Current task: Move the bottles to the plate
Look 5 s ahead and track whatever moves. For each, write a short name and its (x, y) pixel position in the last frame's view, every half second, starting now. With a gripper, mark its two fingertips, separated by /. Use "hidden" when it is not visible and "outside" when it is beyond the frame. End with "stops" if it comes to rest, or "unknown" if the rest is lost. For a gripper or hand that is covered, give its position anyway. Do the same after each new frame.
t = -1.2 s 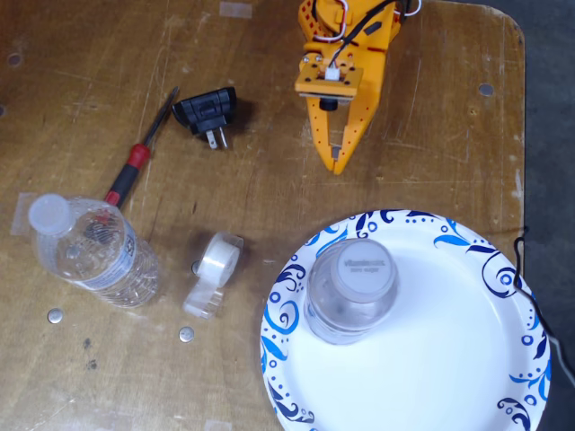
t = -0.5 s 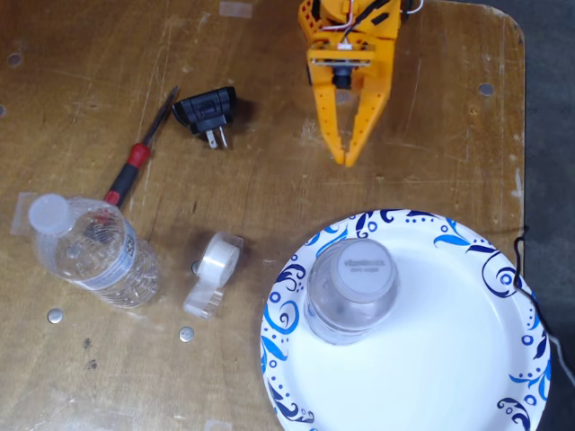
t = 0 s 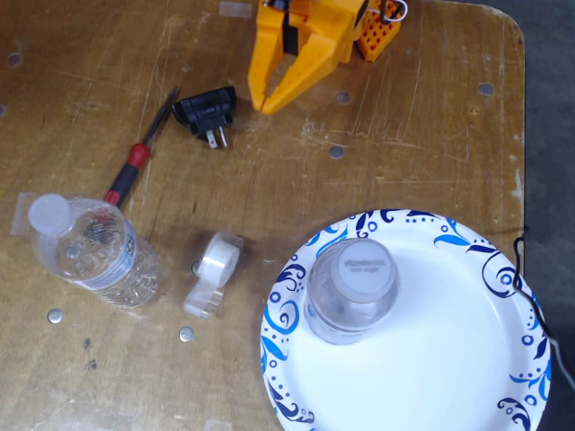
clear water bottle with blue label: (97, 253) (97, 253) (97, 253) (97, 253) (84, 239) (72, 226) (214, 149) (372, 146) (455, 187) (459, 250) (447, 273)
gripper: (262, 102)/(261, 102) (205, 149)/(135, 131) (103, 230)/(48, 198) (76, 261)/(26, 227) (56, 255)/(43, 244) (3, 212)/outside (171, 93)/(148, 94) (405, 48)/(377, 56) (482, 155)/(456, 165) (502, 218)/(478, 227) (494, 254)/(471, 262)

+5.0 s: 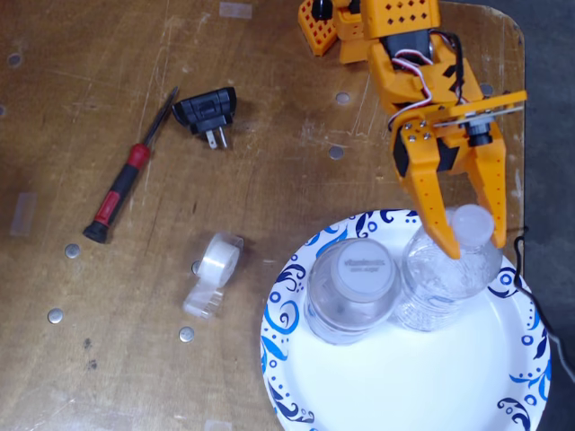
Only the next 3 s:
gripper: (494, 254)/(471, 262) (501, 251)/(442, 273) (534, 123)/(432, 192) (338, 105)/(329, 107) (316, 153)/(316, 153) (318, 165)/(318, 165) (307, 162)/(307, 162)

